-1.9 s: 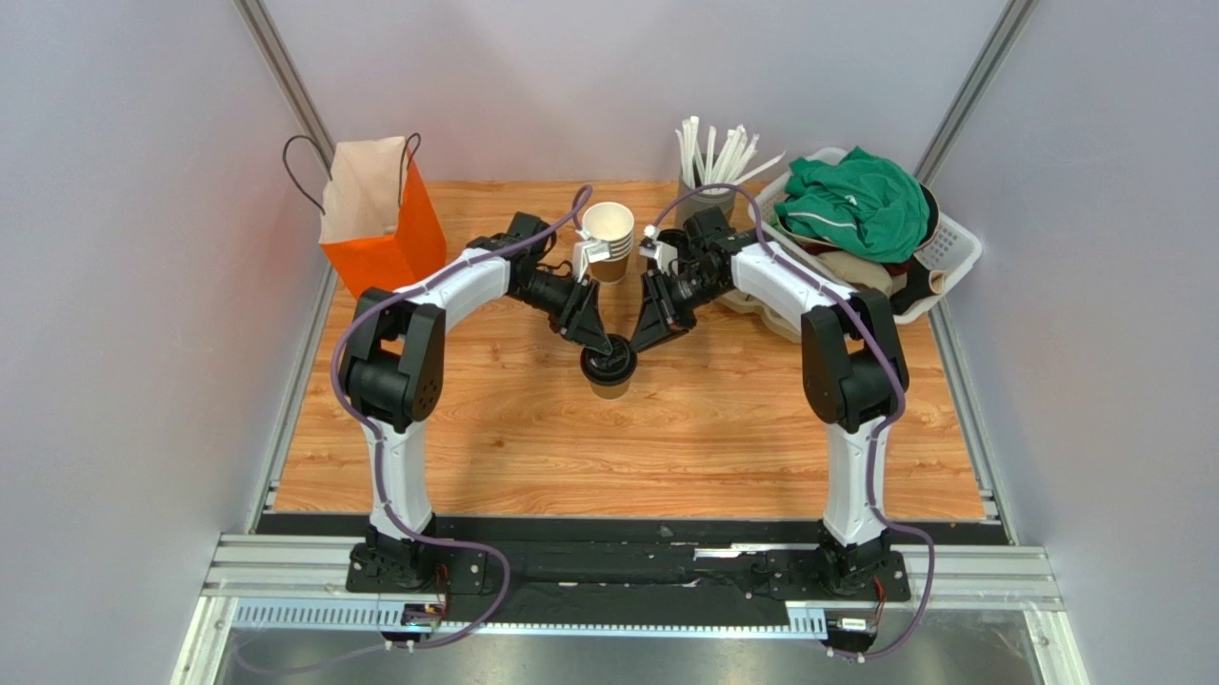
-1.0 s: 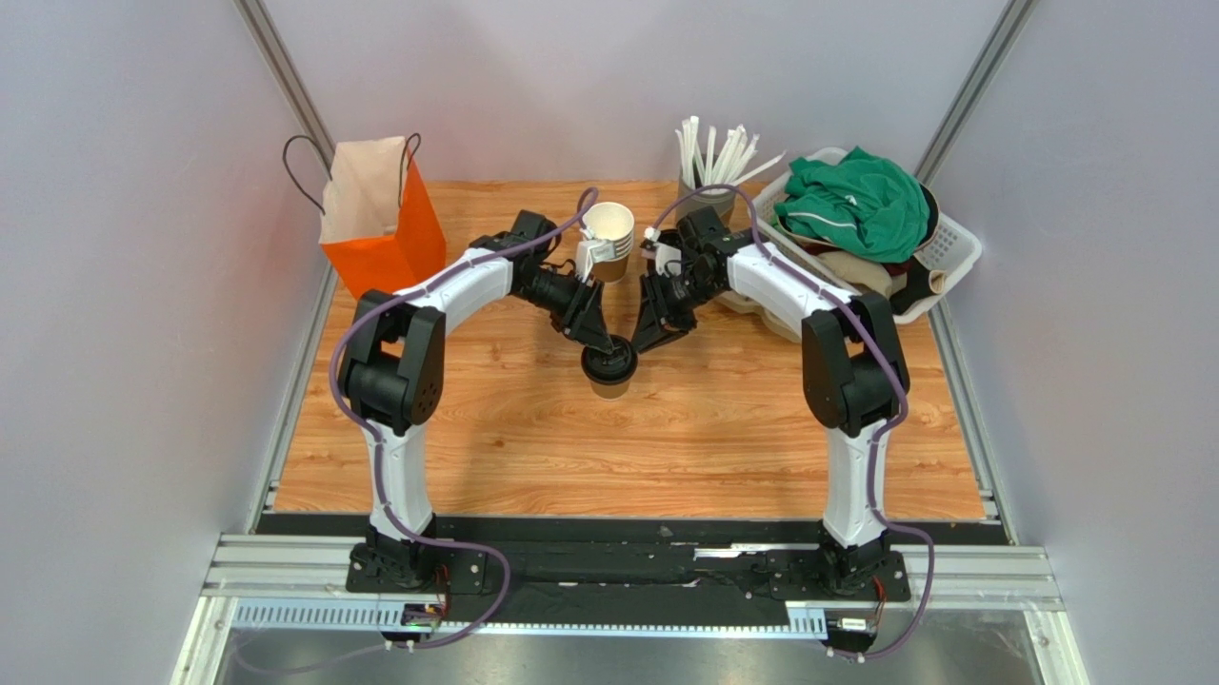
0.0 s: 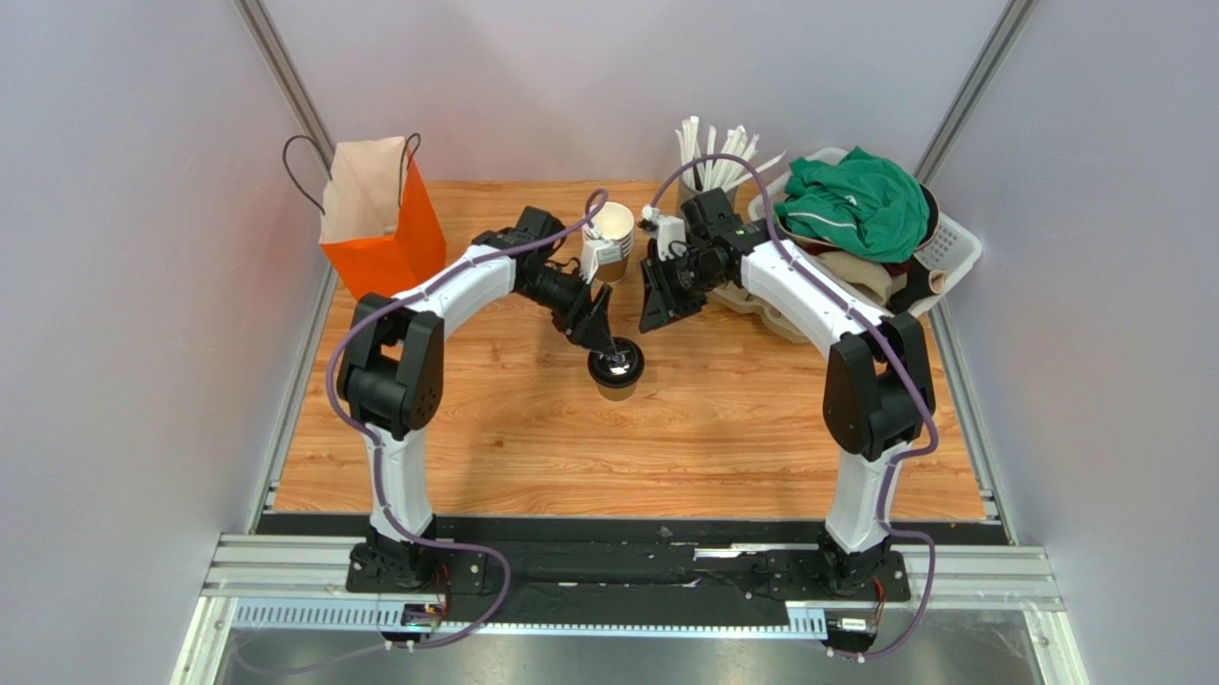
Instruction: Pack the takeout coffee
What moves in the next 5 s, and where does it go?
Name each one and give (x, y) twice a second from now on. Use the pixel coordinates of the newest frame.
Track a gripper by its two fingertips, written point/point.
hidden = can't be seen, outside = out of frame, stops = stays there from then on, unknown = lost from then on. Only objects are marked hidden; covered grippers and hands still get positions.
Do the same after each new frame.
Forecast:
robot's left gripper: (605, 339)/(617, 355) (596, 299)/(611, 327) (567, 340)/(585, 363) (570, 342)/(589, 362) (570, 344)/(590, 363) (574, 351)/(593, 369) (580, 364)/(595, 373) (578, 360)/(594, 370) (567, 338)/(584, 350) (567, 347)/(584, 358) (566, 349)/(583, 359)
robot's right gripper: (641, 329)/(652, 326) (643, 331)/(660, 322) (629, 338)/(648, 326) (625, 352)/(644, 340) stops

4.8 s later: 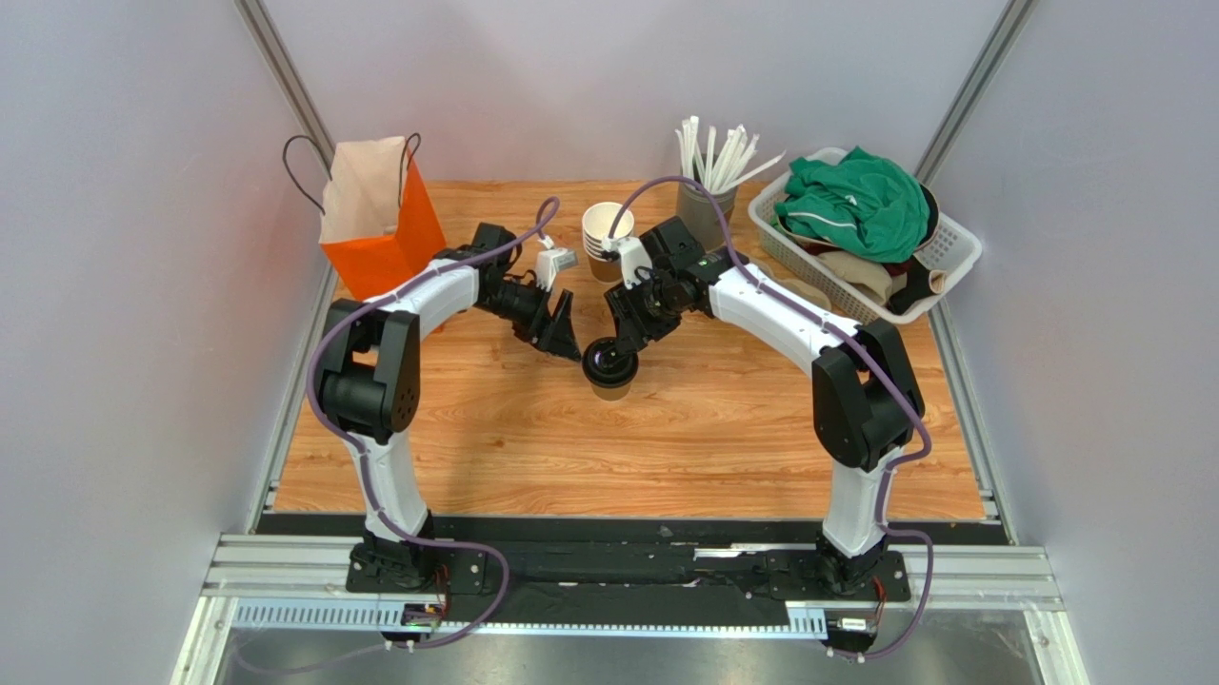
robot's left gripper: (565, 348)/(583, 359) (574, 350)/(588, 360) (574, 352)/(588, 361) (578, 356)/(590, 363) (577, 352)/(591, 362) (574, 337)/(588, 349) (574, 347)/(588, 359) (577, 354)/(591, 363) (575, 338)/(590, 351) (562, 324)/(578, 338) (501, 277)/(522, 293)

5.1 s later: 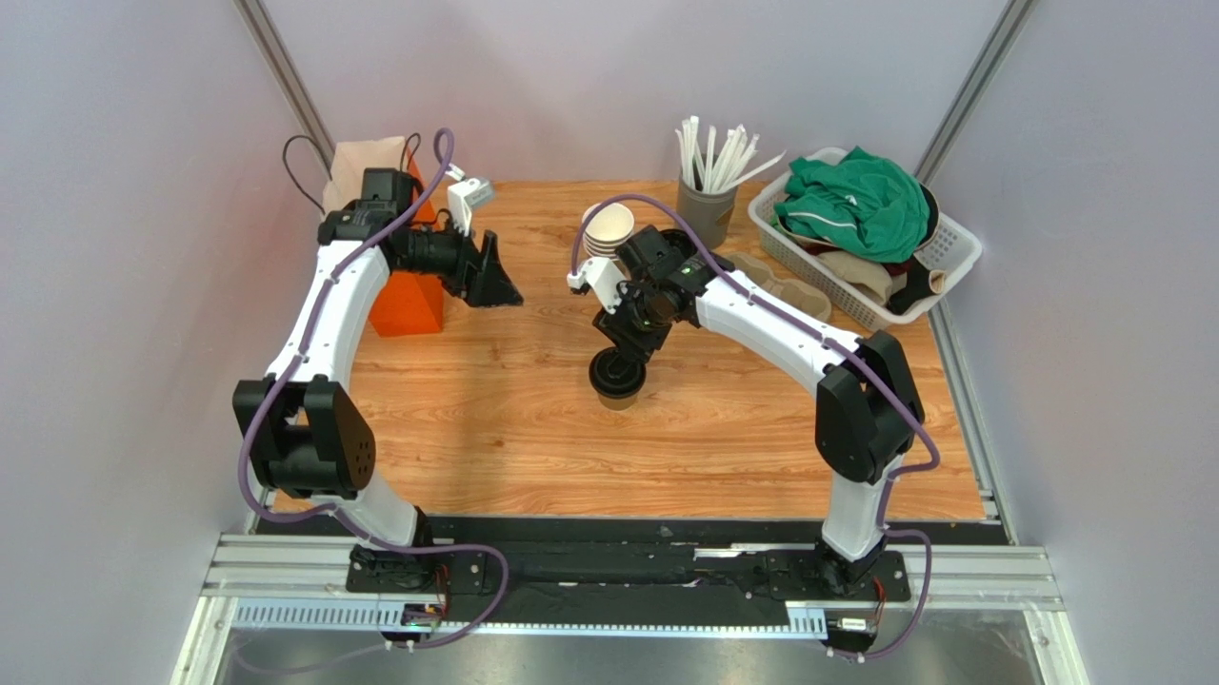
brown coffee cup with black lid: (617, 377) (624, 384) (630, 390) (638, 402) (629, 404) (629, 407) (630, 392) stops
robot's right gripper: (627, 359)/(635, 344) (633, 362)/(636, 357) (635, 352)/(635, 352) (634, 382)/(634, 381) (620, 384)/(620, 383) (616, 391)/(615, 390) (613, 374)/(613, 374) (625, 378)/(592, 360) (602, 371)/(578, 338) (599, 385)/(613, 364) (596, 375)/(615, 359)

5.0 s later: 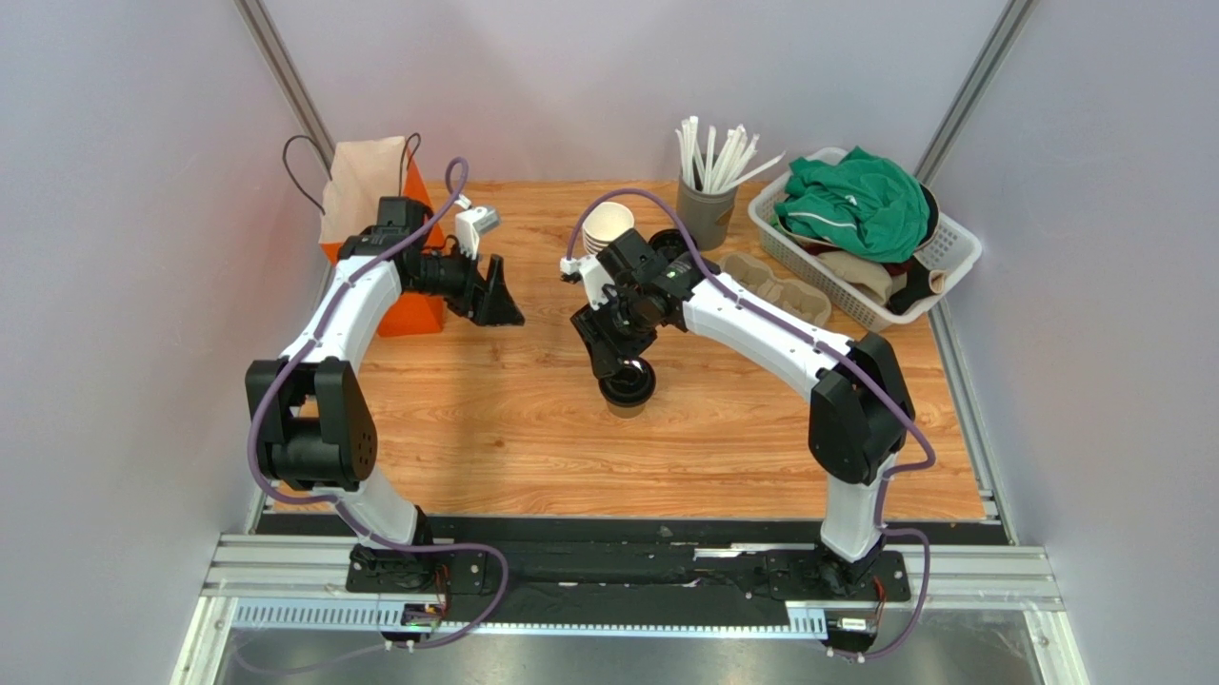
brown coffee cup with black lid: (627, 386) (627, 386) (627, 386) (627, 386) (625, 386) (630, 383) (642, 389) (655, 392) stops
robot's right gripper: (597, 375)/(615, 359) (597, 379)/(616, 363) (597, 380)/(613, 367) (599, 383)/(613, 372) (599, 384)/(610, 375) (608, 378)/(611, 374) (629, 395)/(632, 391) (640, 405)/(645, 391) (633, 396)/(641, 383) (636, 396)/(645, 384) (634, 402)/(641, 393)

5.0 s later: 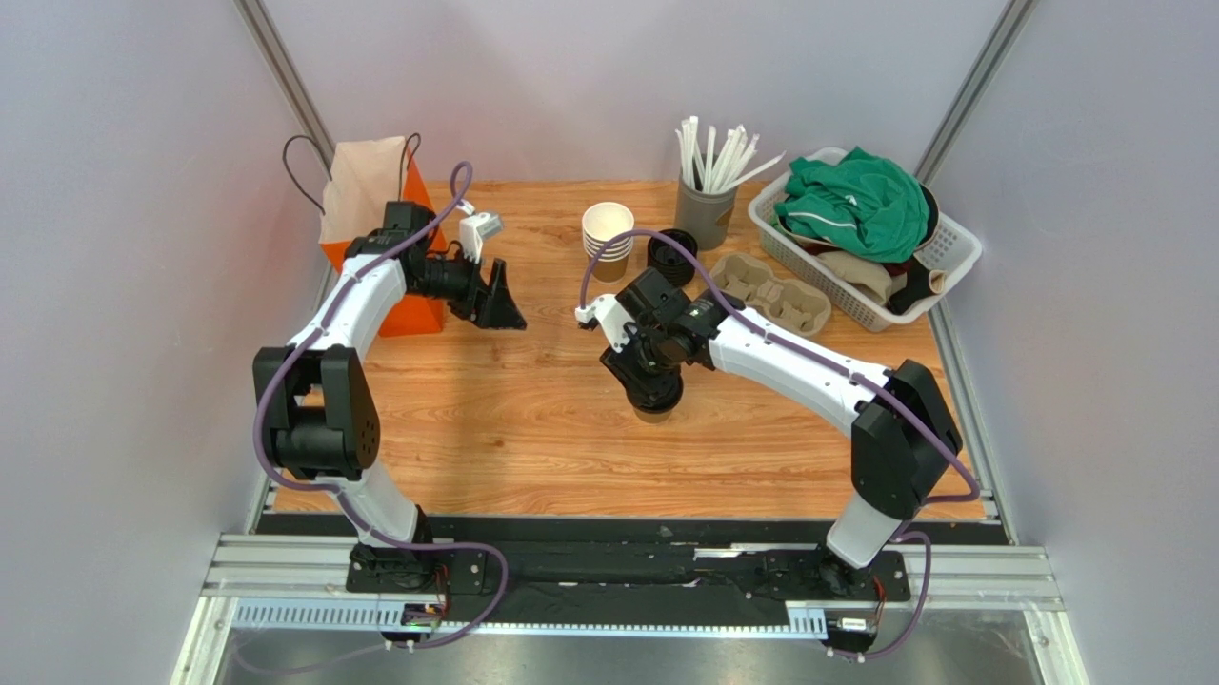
brown coffee cup with black lid: (653, 390) (651, 386) (666, 368) (672, 360) (676, 360) (680, 360) (685, 356) (696, 319) (700, 226) (663, 190) (598, 227)
orange paper bag: (387, 238) (387, 238) (387, 238) (387, 238) (387, 238) (387, 238) (409, 250) (468, 288) (532, 320) (545, 333) (554, 342)
robot's left gripper: (504, 312)/(526, 324) (504, 313)/(526, 325) (473, 262)/(502, 291) (400, 212)/(449, 239) (381, 207)/(433, 226) (400, 224)/(425, 233) (424, 241)/(427, 242) (489, 288)/(494, 293) (531, 333)/(536, 340) (556, 353)/(558, 361) (558, 350)/(565, 373)
robot's right gripper: (634, 402)/(641, 392) (640, 394)/(641, 392) (658, 371)/(659, 369) (666, 363)/(668, 361) (672, 362)/(673, 361) (676, 362)/(677, 361) (682, 357)/(683, 356) (693, 339)/(694, 338) (709, 215)/(711, 214) (664, 197)/(665, 196) (602, 236)/(604, 235)

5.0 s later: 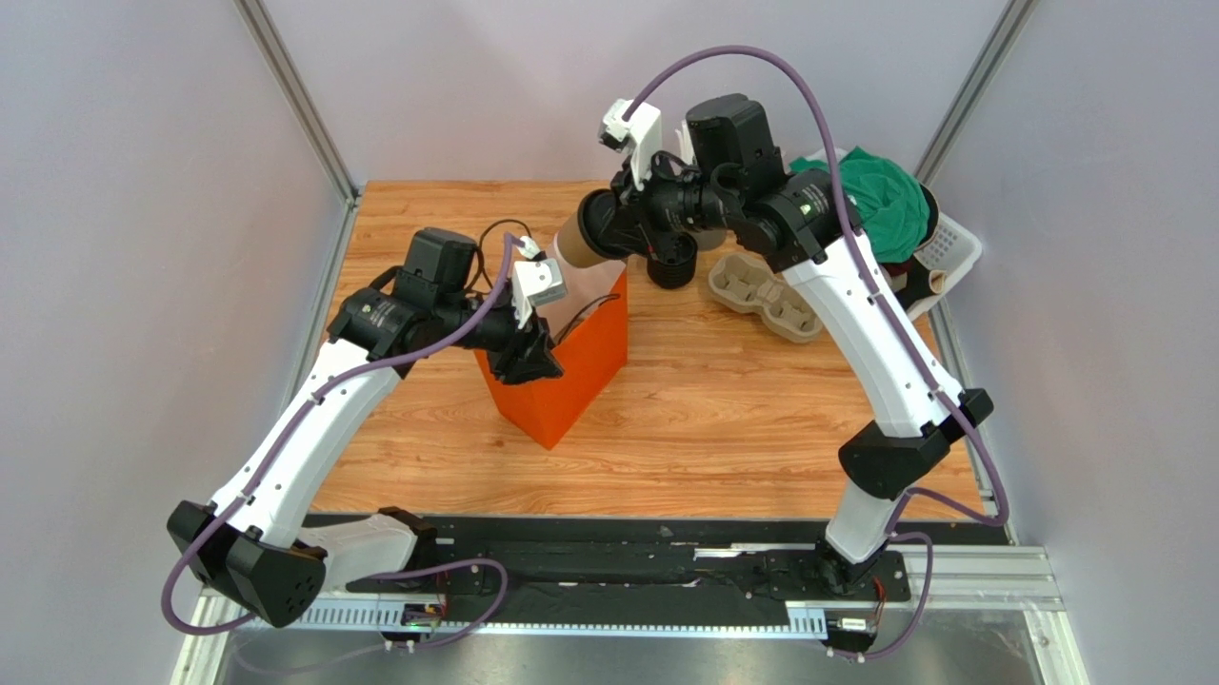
brown coffee cup with black lid: (596, 228) (575, 275) (558, 310) (559, 311) (563, 315) (565, 319) (569, 321) (573, 327) (575, 331) stops
robot's left gripper: (558, 350)/(565, 373) (555, 336)/(566, 374) (534, 323)/(549, 362) (515, 307)/(537, 344) (510, 303)/(535, 338) (505, 303)/(532, 335) (489, 291)/(521, 321) stops
robot's right gripper: (602, 236)/(604, 235) (571, 277)/(572, 275) (564, 305)/(565, 303) (562, 310)/(563, 308) (563, 315)/(564, 313) (569, 318)/(570, 316) (574, 326)/(575, 325) (577, 333)/(578, 332) (581, 341)/(582, 339) (590, 354)/(591, 352) (590, 358)/(591, 356)

